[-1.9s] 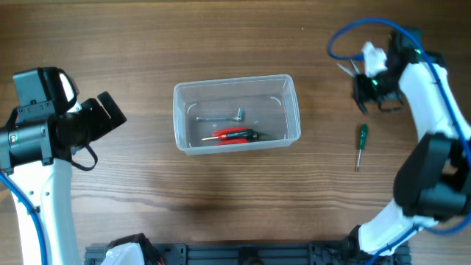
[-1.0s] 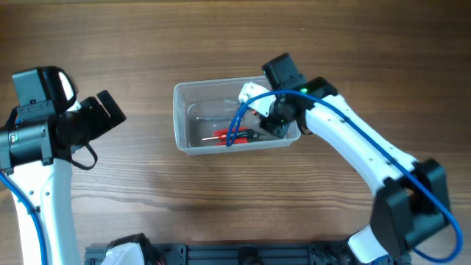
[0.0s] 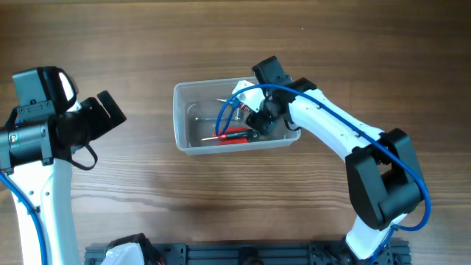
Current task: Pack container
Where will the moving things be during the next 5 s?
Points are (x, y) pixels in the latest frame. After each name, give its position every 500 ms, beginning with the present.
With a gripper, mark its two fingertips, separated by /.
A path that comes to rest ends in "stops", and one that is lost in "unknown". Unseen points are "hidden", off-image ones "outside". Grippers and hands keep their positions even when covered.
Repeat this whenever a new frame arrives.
green-handled screwdriver: hidden hidden (361, 146) (361, 146) (361, 146) (361, 146) (361, 146) (360, 146) (357, 143) (340, 117) (275, 121)
robot's left gripper: (81, 131)/(118, 109) (81, 131)/(118, 109) (81, 131)/(118, 109) (81, 131)/(118, 109) (84, 140)/(121, 118) stops
robot's right gripper: (252, 125)/(263, 107) (284, 95)/(325, 84) (359, 116)/(398, 137) (344, 127)/(376, 148) (339, 130)/(367, 151) (346, 126)/(374, 145) (347, 131)/(371, 141) (355, 135)/(363, 138) (357, 136)/(361, 137) (338, 110)/(342, 110) (247, 114)/(248, 109)

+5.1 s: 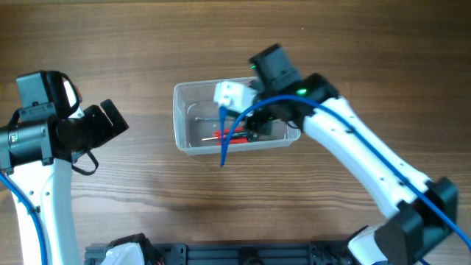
green-handled screwdriver: (259, 124) (226, 131) (209, 144) stops
robot's left gripper: (84, 142)/(121, 119) (84, 142)/(121, 119) (84, 142)/(121, 119) (82, 131)/(119, 110) (102, 69)/(147, 66) (100, 85)/(150, 89) (84, 148)/(131, 139) stops
robot's right gripper: (236, 118)/(236, 113) (215, 133)/(215, 128) (215, 143)/(215, 126) (240, 67)/(270, 42) (358, 27)/(401, 21) (378, 58)/(427, 56) (352, 137)/(397, 134) (349, 144)/(393, 141) (350, 146)/(395, 142) (347, 152)/(394, 147) (331, 136)/(372, 131)

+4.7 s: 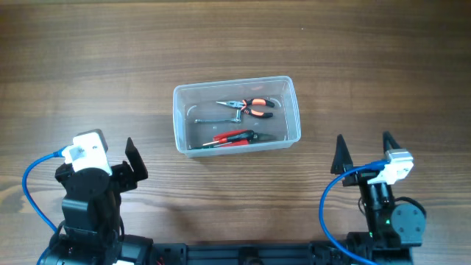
robot's left gripper: (82, 151)/(130, 140) (83, 151)/(130, 140) (83, 151)/(130, 140) (83, 151)/(130, 140) (89, 181)/(132, 168) (97, 175)/(135, 162) (110, 142)/(150, 138) (126, 142)/(164, 143) stops
robot's right gripper: (340, 135)/(381, 131) (328, 139)/(369, 132) stops

